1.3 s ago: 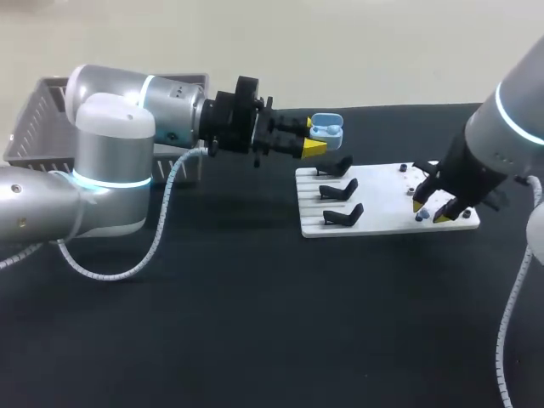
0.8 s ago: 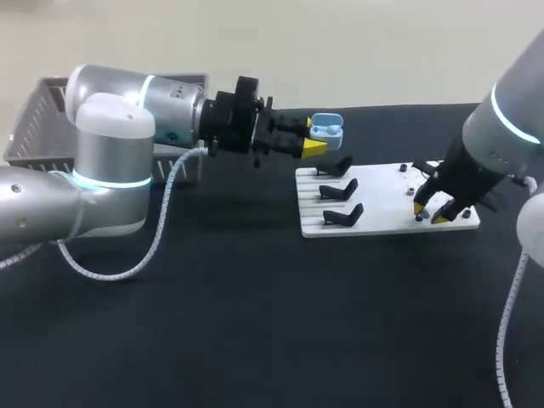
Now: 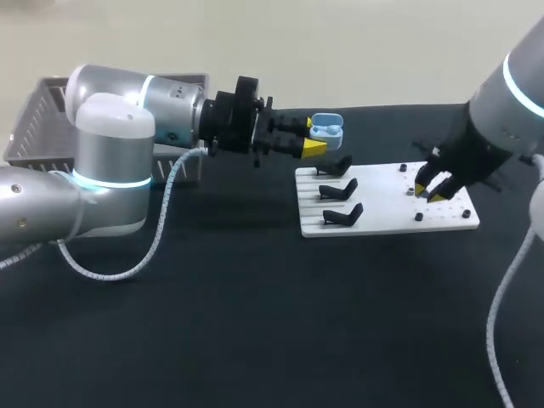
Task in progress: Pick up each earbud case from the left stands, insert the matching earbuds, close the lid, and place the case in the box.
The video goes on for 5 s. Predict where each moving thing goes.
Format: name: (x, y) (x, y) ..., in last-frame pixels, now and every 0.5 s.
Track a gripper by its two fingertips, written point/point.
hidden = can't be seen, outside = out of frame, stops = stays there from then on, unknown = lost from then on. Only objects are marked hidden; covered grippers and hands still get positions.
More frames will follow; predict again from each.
light blue earbud: (424, 195) (424, 150) (384, 128) (344, 127) (322, 123) (318, 119) (319, 120) (320, 121) (320, 123) stops
robot's right gripper: (420, 196)/(429, 201) (420, 151)/(431, 155) (379, 129)/(390, 129) (337, 128)/(348, 127) (317, 125)/(328, 124) (312, 119)/(323, 118) (316, 118)/(327, 117) (315, 120)/(326, 119) stops

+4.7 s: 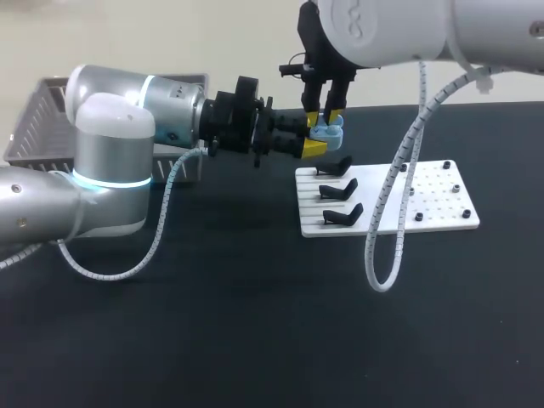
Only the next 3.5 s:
robot's right gripper: (316, 123)/(326, 122) (317, 126)/(327, 125) (305, 113)/(335, 113) (327, 81)/(379, 96) (338, 101)/(388, 116) (339, 114)/(390, 128) (339, 120)/(392, 133) (345, 104)/(397, 119)

